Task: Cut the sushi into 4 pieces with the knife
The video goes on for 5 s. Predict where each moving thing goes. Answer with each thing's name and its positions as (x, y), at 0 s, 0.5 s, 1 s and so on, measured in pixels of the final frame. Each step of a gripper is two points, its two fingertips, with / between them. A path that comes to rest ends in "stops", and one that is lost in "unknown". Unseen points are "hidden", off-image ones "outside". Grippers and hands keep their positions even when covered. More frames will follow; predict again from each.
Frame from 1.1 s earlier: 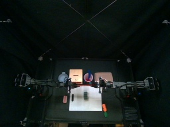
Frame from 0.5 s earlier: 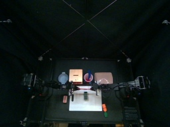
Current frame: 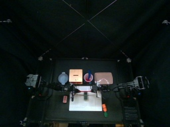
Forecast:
red knife: (85, 91) (85, 93) (85, 93) (85, 93) (85, 92) (86, 93) (86, 95) (86, 96) (86, 95) (86, 94) (86, 98)
sushi piece with red centre: (86, 93) (86, 93) (86, 93) (86, 91) (86, 89) stops
sushi piece with red centre: (86, 97) (86, 97) (86, 97) (86, 97) (86, 97) (86, 97) (86, 98) (86, 100) stops
dark green sushi piece: (86, 98) (86, 98) (86, 99) (86, 99) (86, 99) (86, 99) (86, 100) (86, 102) stops
left gripper: (81, 92)/(81, 91) (81, 93)/(81, 92) (81, 94)/(81, 92) (81, 93)/(81, 92) (81, 92)/(81, 91) (81, 94)/(81, 92) (81, 96)/(81, 94) (82, 97)/(82, 95) (82, 96)/(82, 94) (82, 95)/(82, 93) (81, 98)/(81, 97)
right gripper: (90, 90)/(90, 92) (90, 92)/(90, 93) (90, 92)/(90, 94) (90, 92)/(90, 93) (91, 91)/(91, 92) (91, 93)/(91, 94) (91, 94)/(91, 96) (91, 95)/(91, 96) (91, 94)/(91, 95) (91, 93)/(91, 95) (91, 97)/(91, 98)

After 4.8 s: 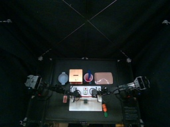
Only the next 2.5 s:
red knife: (86, 97) (86, 99) (86, 101) (86, 102) (86, 100) (86, 98)
sushi piece with red centre: (86, 100) (86, 100) (86, 100) (86, 100) (86, 98) (86, 96)
left gripper: (82, 97)/(82, 96) (81, 100)/(81, 98) (81, 102)/(82, 100) (82, 103)/(82, 101) (82, 100)/(82, 99) (82, 98)/(82, 97)
right gripper: (91, 96)/(91, 97) (91, 98)/(92, 100) (91, 100)/(92, 102) (92, 101)/(92, 103) (91, 99)/(91, 100) (90, 97)/(91, 98)

